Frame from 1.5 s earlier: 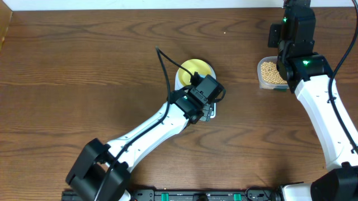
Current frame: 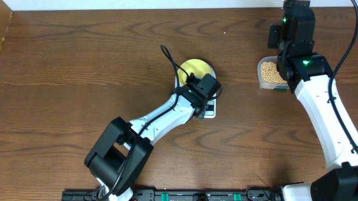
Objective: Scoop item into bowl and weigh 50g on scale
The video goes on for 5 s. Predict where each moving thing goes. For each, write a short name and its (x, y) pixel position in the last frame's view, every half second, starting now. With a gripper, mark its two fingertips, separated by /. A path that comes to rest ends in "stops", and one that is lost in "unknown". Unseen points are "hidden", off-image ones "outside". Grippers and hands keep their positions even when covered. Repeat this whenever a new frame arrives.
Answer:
robot's left gripper: (176, 101)/(196, 107) (179, 99)/(198, 106) (180, 100)/(199, 107) (181, 99)/(200, 107) (180, 99)/(199, 106) (179, 99)/(198, 107) (180, 100)/(199, 107) (179, 99)/(199, 106) (181, 91)/(201, 98) stops

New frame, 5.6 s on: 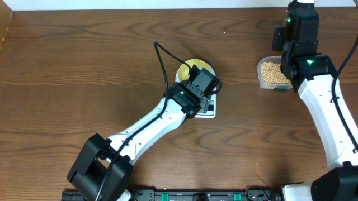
robot's left gripper: (181, 91)/(201, 98) (181, 91)/(201, 98) (179, 93)/(199, 100) (179, 96)/(199, 103) (180, 99)/(199, 106) stops

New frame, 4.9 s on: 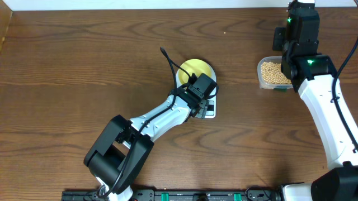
robot's left gripper: (180, 101)/(199, 107) (180, 101)/(199, 107) (180, 100)/(199, 107) (179, 99)/(198, 106) (179, 99)/(198, 106) (179, 100)/(198, 106) (179, 100)/(198, 106) (179, 95)/(199, 101) (179, 89)/(200, 96) (179, 89)/(200, 96) (177, 91)/(203, 101)

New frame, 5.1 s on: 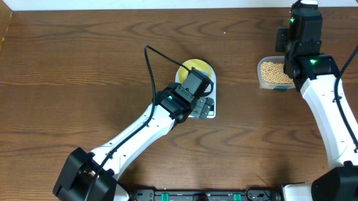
yellow measuring scoop: hidden hidden hidden hidden hidden hidden (303, 51) (293, 63) (290, 70) (288, 71) (283, 70)
robot's left gripper: (180, 92)/(205, 104) (168, 84)/(191, 100) (165, 88)/(186, 105) (158, 86)/(180, 103) (159, 81)/(180, 99) stops
robot's right gripper: (297, 29)/(297, 29) (298, 29)/(298, 29) (302, 29)/(302, 29) (305, 28)/(305, 28) (305, 28)/(305, 28) (297, 37)/(297, 37) (309, 44)/(309, 44) (297, 53)/(297, 53) (293, 61)/(293, 61) (290, 61)/(290, 61) (280, 64)/(280, 64)

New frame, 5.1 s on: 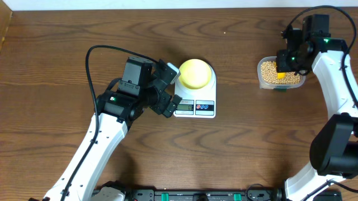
yellow measuring scoop: (281, 70) (284, 70) (287, 71) (291, 71) (294, 69) (296, 64) (294, 59) (293, 55) (292, 53) (280, 52) (265, 50)
robot's right gripper: (280, 64)/(280, 64) (291, 68)/(291, 68) (295, 73)/(295, 73) (303, 72)/(303, 72) (309, 70)/(309, 70) (313, 66)/(313, 66) (313, 62)/(313, 62) (312, 60)/(312, 60) (312, 58)/(312, 58) (298, 56)/(298, 56) (284, 52)/(284, 52)

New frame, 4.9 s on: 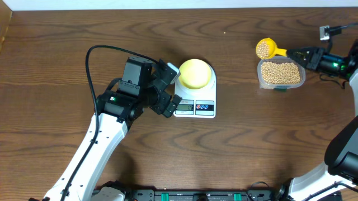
yellow measuring scoop: (268, 49) (252, 51) (235, 54) (219, 57) (209, 59) (205, 60) (202, 61) (201, 62) stops
robot's right gripper: (287, 52)/(287, 52) (271, 52)/(271, 52) (254, 53)/(254, 53) (236, 56)/(236, 56) (225, 57)/(225, 57) (222, 57)/(222, 57) (218, 59)/(218, 59) (215, 60)/(215, 60) stops

